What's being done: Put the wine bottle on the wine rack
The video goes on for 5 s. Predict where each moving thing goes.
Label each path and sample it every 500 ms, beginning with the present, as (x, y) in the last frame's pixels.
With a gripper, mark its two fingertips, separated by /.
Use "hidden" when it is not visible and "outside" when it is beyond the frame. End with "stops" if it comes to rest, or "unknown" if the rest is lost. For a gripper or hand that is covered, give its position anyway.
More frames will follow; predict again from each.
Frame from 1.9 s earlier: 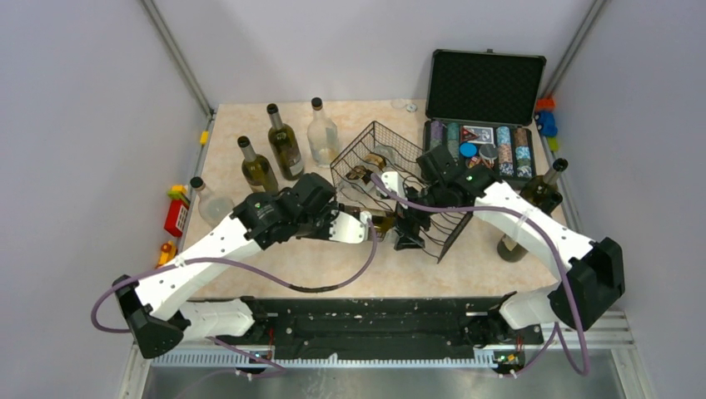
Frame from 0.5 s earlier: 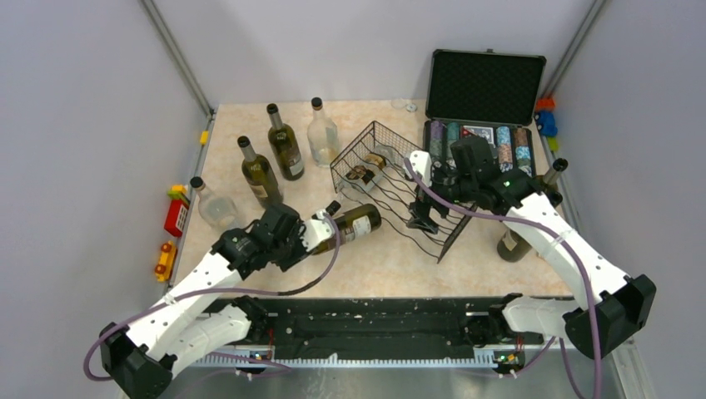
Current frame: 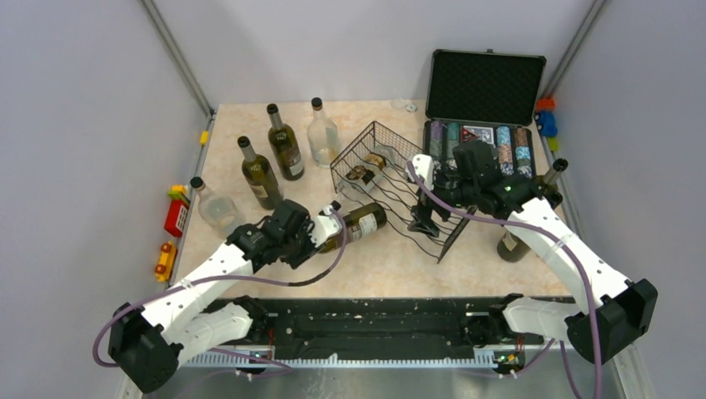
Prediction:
dark wine bottle with white label: (351, 227) (354, 225) (358, 223) (364, 219) (372, 209) (377, 202) (382, 196) stops
robot's left gripper: (303, 248)/(308, 257) (308, 246)/(313, 255) (312, 245)/(317, 253) (323, 245)/(329, 252) (337, 241)/(344, 246) (352, 230)/(358, 234) (361, 222)/(368, 226) (362, 224)/(369, 228) (362, 224)/(369, 228) (360, 219)/(374, 228) (355, 210)/(374, 226)

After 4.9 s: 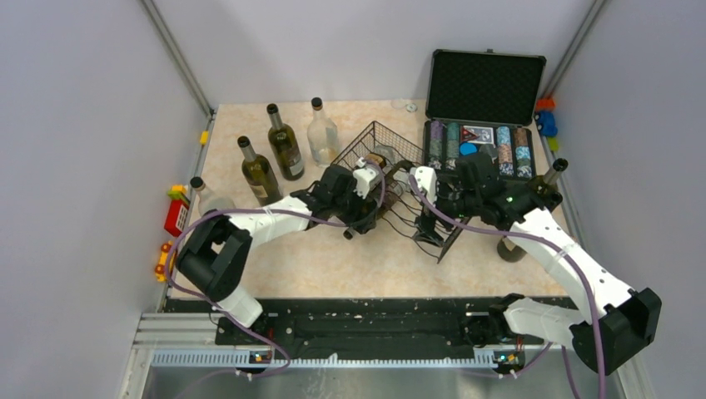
green wine bottle with tan label: (259, 176) (259, 176) (259, 176) (259, 176) (259, 176) (259, 176) (259, 176) (260, 178) (262, 187) (273, 193) (298, 191)
robot's left gripper: (356, 210)/(375, 226) (345, 209)/(363, 229) (311, 169)/(337, 191) (246, 139)/(281, 144) (228, 142)/(261, 141) (231, 143)/(256, 142) (241, 150)/(259, 149) (245, 149)/(255, 149) (244, 161)/(254, 162) (249, 169)/(260, 169) (269, 161)/(278, 161)
robot's right gripper: (414, 236)/(421, 204) (415, 236)/(424, 205) (421, 225)/(433, 193) (418, 235)/(428, 204) (419, 234)/(430, 202) (418, 235)/(429, 203) (418, 236)/(429, 204) (418, 238)/(428, 206) (416, 231)/(426, 199) (389, 218)/(396, 184) (352, 202)/(359, 170)

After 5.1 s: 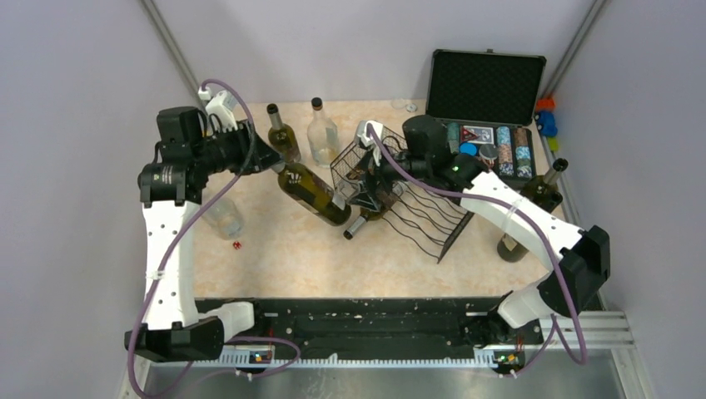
green wine bottle with tan label: (307, 190) (322, 171) (325, 164) (326, 164) (339, 176) (356, 178) (358, 189) (366, 205) (371, 214) stops
robot's left gripper: (275, 157)/(283, 156) (288, 142)/(293, 139) (293, 139)/(297, 136) (294, 139)/(298, 135) (296, 152)/(304, 148) (265, 143)/(291, 148) (289, 144)/(309, 175) (309, 167)/(319, 203) (315, 177)/(318, 214) (322, 191)/(321, 225) (332, 193)/(330, 224)
robot's right gripper: (346, 201)/(355, 169) (342, 198)/(354, 168) (347, 199)/(361, 170) (350, 200)/(361, 174) (363, 205)/(373, 178) (388, 207)/(398, 181) (391, 220)/(396, 194) (398, 231)/(401, 206) (402, 238)/(403, 214) stops

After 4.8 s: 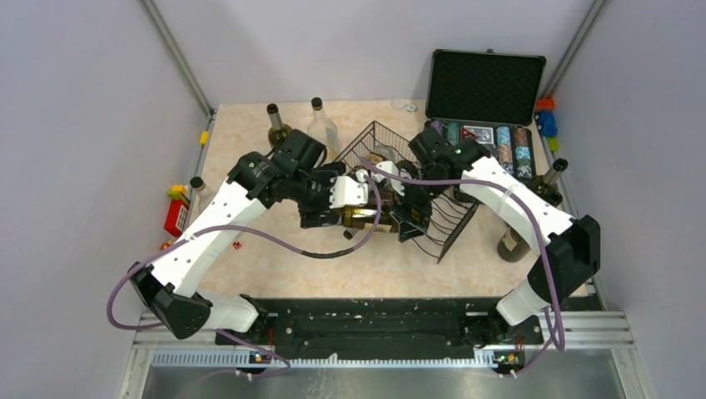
green wine bottle with tan label: (373, 216) (373, 215) (374, 214) (374, 213) (373, 212) (365, 211) (353, 213) (352, 229) (360, 242) (370, 240) (378, 240)
robot's left gripper: (330, 190)/(329, 223) (330, 196)/(328, 222) (326, 195)/(324, 219) (327, 200)/(326, 216) (326, 204)/(325, 215) (316, 206)/(316, 217) (298, 214)/(300, 225) (304, 248)/(306, 258) (315, 266)/(318, 275) (333, 269)/(337, 276) (345, 278)/(348, 283)
robot's right gripper: (400, 238)/(400, 214) (400, 238)/(400, 215) (401, 236)/(400, 213) (402, 235)/(401, 213) (402, 233)/(401, 211) (398, 231)/(398, 204) (404, 227)/(405, 199) (411, 212)/(419, 182) (415, 207)/(426, 177) stops

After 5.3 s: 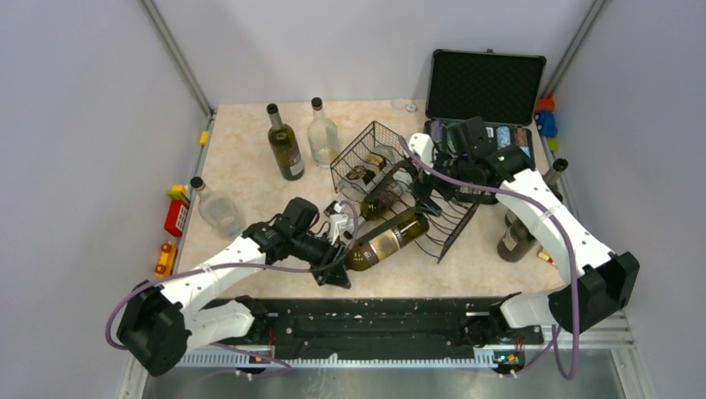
green wine bottle with tan label: (382, 244) (367, 247) (366, 251) (366, 254) (366, 255) (367, 255) (370, 253) (372, 250) (373, 248) (376, 242) (382, 234)
robot's left gripper: (347, 280)/(351, 285) (340, 290)/(344, 294) (339, 295)/(343, 298) (340, 296)/(343, 299) (340, 296)/(344, 299) (340, 297)/(344, 300) (343, 291)/(347, 294) (343, 290)/(347, 293) (344, 288)/(348, 291) (348, 281)/(352, 284) (357, 273)/(362, 276)

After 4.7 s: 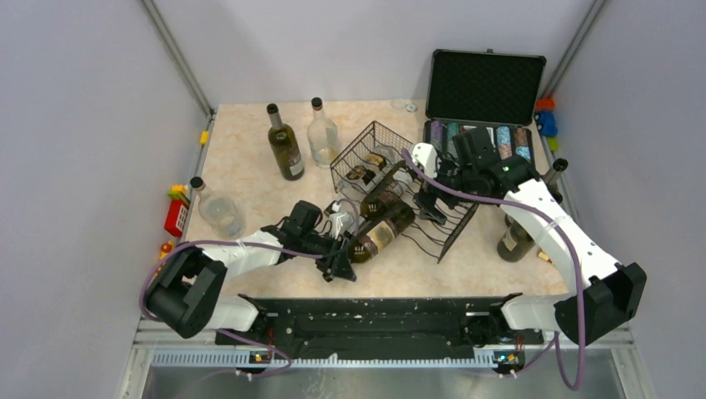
green wine bottle with tan label: (378, 237) (386, 232) (393, 226) (399, 221) (403, 216) (404, 215) (405, 216) (406, 218) (408, 219) (410, 222) (411, 225)
robot's left gripper: (352, 276)/(356, 278) (362, 271)/(367, 273) (374, 266)/(379, 267) (383, 258)/(388, 260) (391, 252)/(396, 253) (391, 252)/(397, 253) (392, 253)/(398, 255) (396, 255)/(401, 257) (400, 257)/(405, 258) stops
robot's right gripper: (421, 215)/(431, 185) (421, 215)/(432, 185) (424, 221)/(435, 189) (425, 222)/(435, 190) (425, 224)/(436, 193) stops

